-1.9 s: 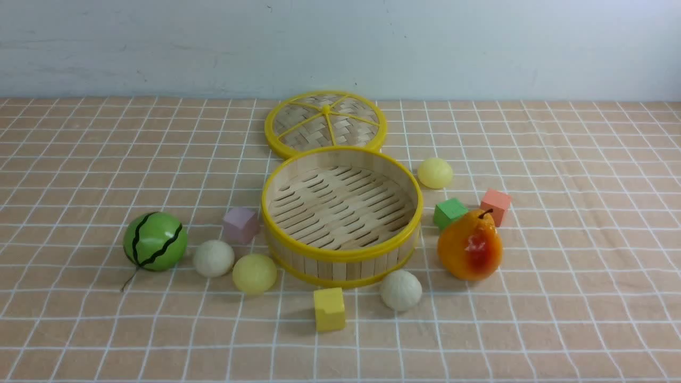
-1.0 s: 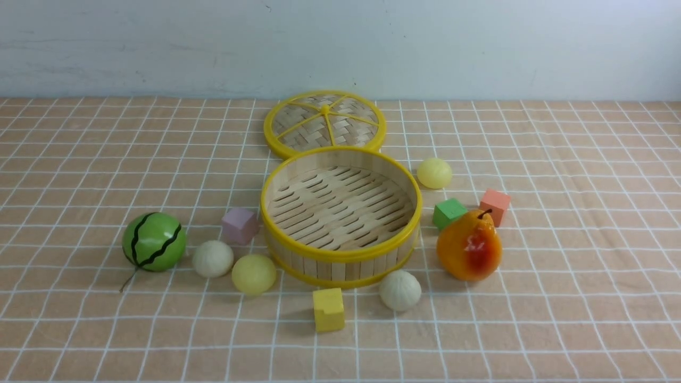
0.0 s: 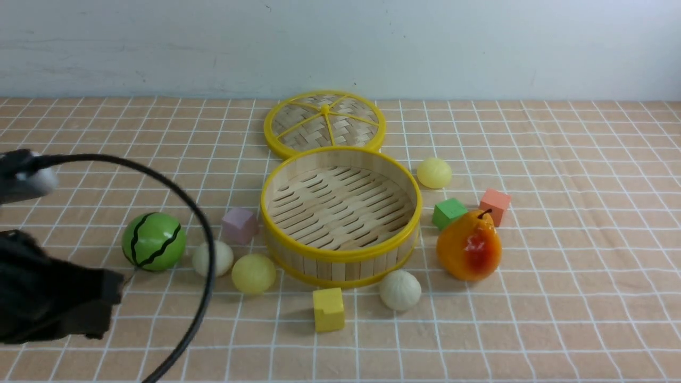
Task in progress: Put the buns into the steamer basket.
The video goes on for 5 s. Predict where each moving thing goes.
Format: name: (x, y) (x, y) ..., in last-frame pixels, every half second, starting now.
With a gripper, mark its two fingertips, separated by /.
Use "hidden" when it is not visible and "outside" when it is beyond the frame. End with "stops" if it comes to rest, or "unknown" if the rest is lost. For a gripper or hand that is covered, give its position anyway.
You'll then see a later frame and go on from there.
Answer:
white bun: (213, 259) (213, 259) (213, 259) (213, 259) (233, 248) (282, 222) (312, 206) stops
robot's left gripper: (91, 318)/(91, 318) (210, 262)/(210, 262) (200, 236)/(213, 240) (207, 243)/(224, 248) (214, 224)/(214, 224) (315, 178)/(316, 178) (275, 157)/(307, 166) (250, 270)/(252, 271) (250, 249)/(271, 259) (251, 257)/(268, 265) (270, 227)/(270, 227)

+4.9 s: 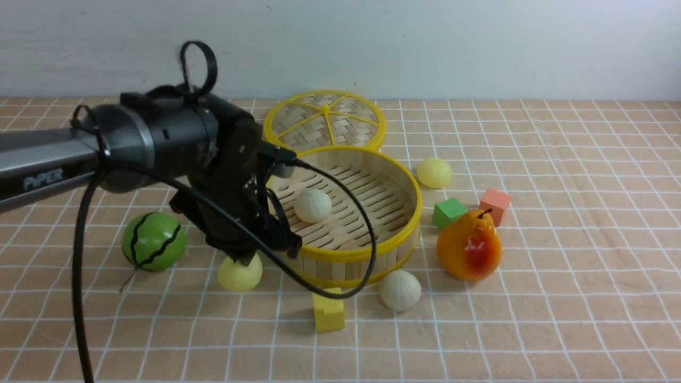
yellow bun: (240, 271) (326, 239) (360, 226) stops
robot's left gripper: (249, 255)/(249, 255) (358, 201)/(358, 201) (345, 202)/(371, 212) (263, 135)/(263, 135) (131, 302)/(131, 302) (104, 329)/(104, 329) (117, 351)/(117, 351) stops
robot's right gripper: outside outside outside outside outside outside outside (638, 312)/(640, 312) (418, 286)/(422, 284) (385, 275)/(406, 266) (388, 281)/(409, 273)

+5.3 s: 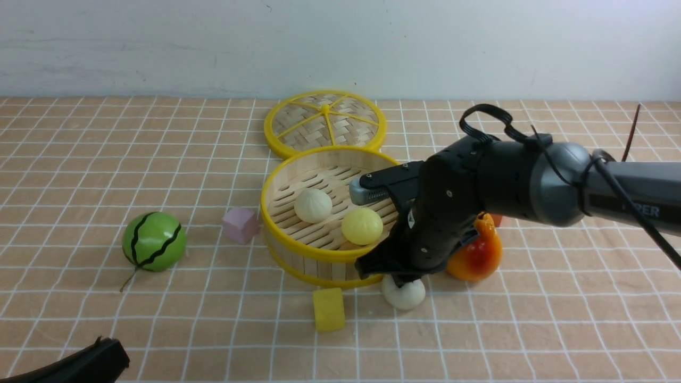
white bun: (403, 289) (374, 227) (345, 165) (342, 174) (339, 182) stops
yellow bun: (434, 172) (434, 172) (434, 172) (434, 172) (434, 172) (433, 172) (433, 172) (432, 172) (430, 156) (406, 151) (377, 182)
robot's right gripper: (394, 279)/(403, 276) (394, 227)/(396, 227) (346, 151)/(348, 151) (334, 148)/(365, 140) (425, 140)/(454, 140) (429, 153)/(455, 153) (429, 159)/(451, 159) (428, 163)/(445, 163) (446, 151)/(448, 151) (383, 164)/(385, 163) (374, 180)/(379, 179)

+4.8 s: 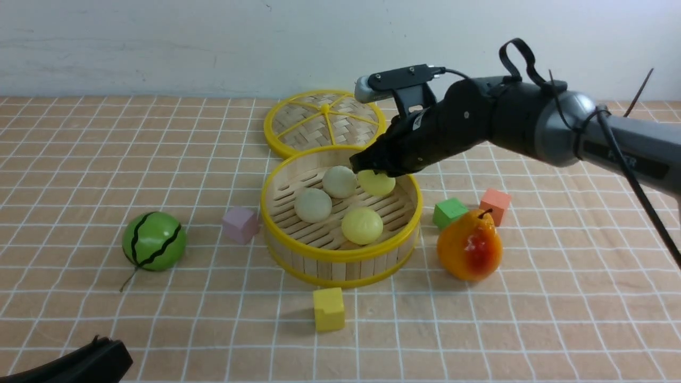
robot's left gripper: (113, 351)/(122, 354) (112, 350)/(123, 354) (112, 350)/(123, 354) (111, 350)/(124, 354) (111, 350)/(124, 354) (111, 350)/(125, 355) (110, 350)/(125, 355) (65, 323)/(77, 325) outside stops
robot's right gripper: (376, 165)/(378, 164) (366, 181)/(393, 172) (515, 200)/(520, 198) (634, 208)/(634, 208) outside outside stops

